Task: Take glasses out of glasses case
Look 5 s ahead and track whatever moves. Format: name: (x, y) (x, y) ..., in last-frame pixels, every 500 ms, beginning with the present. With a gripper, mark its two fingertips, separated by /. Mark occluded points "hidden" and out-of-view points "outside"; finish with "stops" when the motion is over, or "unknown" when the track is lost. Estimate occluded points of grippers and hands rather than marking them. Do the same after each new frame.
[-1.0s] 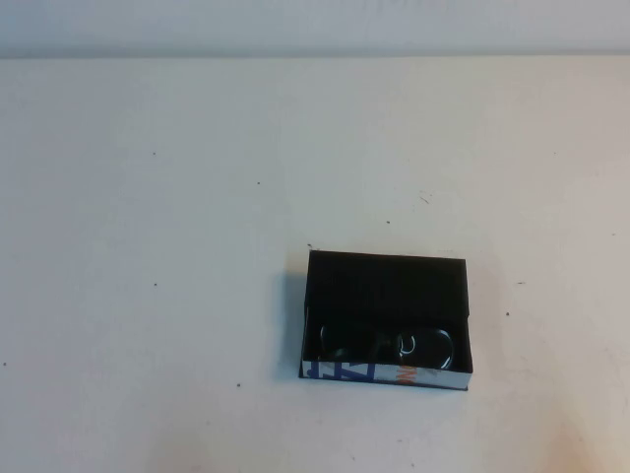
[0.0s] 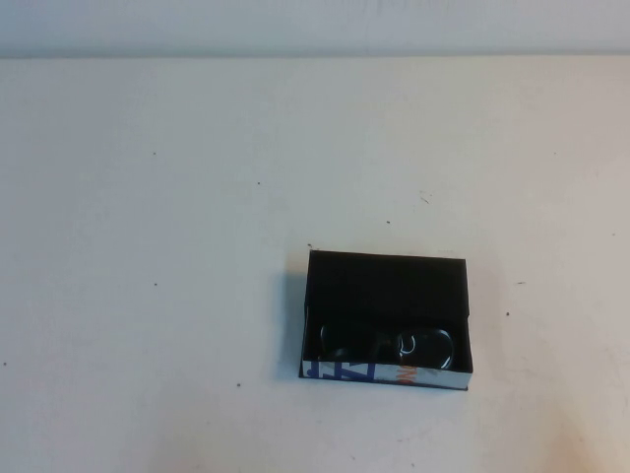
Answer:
black-framed glasses: (387, 347) (387, 347) (387, 347) (387, 347) (387, 347) (387, 347) (387, 349) (390, 358) (390, 359) (392, 344) (397, 307)
robot's right gripper: outside outside outside outside outside outside (526, 197)/(526, 197) (432, 272)/(432, 272) (395, 324)/(397, 308) (384, 341)/(388, 316) (387, 335)/(390, 322)

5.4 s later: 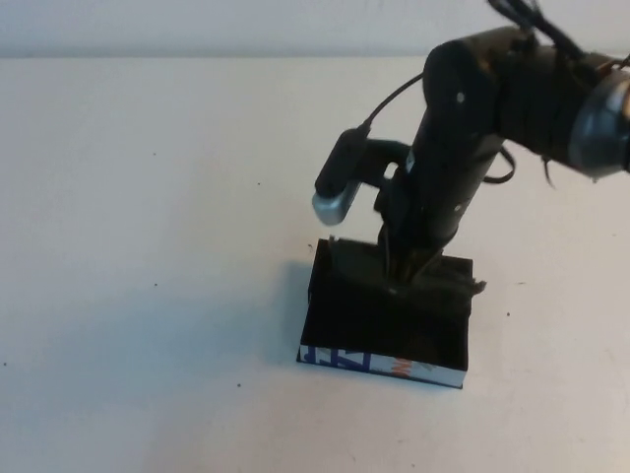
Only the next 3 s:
black-framed glasses: (402, 277) (578, 307) (594, 346) (583, 358) (573, 370) stops
robot's right gripper: (401, 270)/(402, 267) (588, 287)/(591, 286) (619, 331)/(622, 332) (598, 357)/(604, 358) (614, 311)/outside outside outside

